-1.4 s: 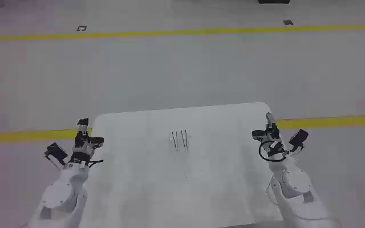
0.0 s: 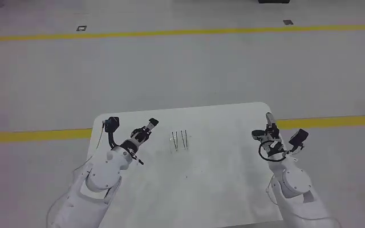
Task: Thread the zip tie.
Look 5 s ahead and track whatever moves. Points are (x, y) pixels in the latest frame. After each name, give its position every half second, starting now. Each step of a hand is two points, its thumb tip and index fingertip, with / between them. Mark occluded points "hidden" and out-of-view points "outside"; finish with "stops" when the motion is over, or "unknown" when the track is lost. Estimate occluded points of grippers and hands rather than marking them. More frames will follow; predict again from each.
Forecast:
left robot hand: (137, 133)/(155, 120) (149, 132)/(172, 126) (160, 131)/(185, 131) (163, 129)/(189, 130) (167, 128)/(192, 130) (172, 129)/(196, 131) (169, 132)/(190, 133) (165, 135)/(184, 136) (164, 140)/(176, 140) (165, 142)/(175, 142) (167, 143)/(176, 143)

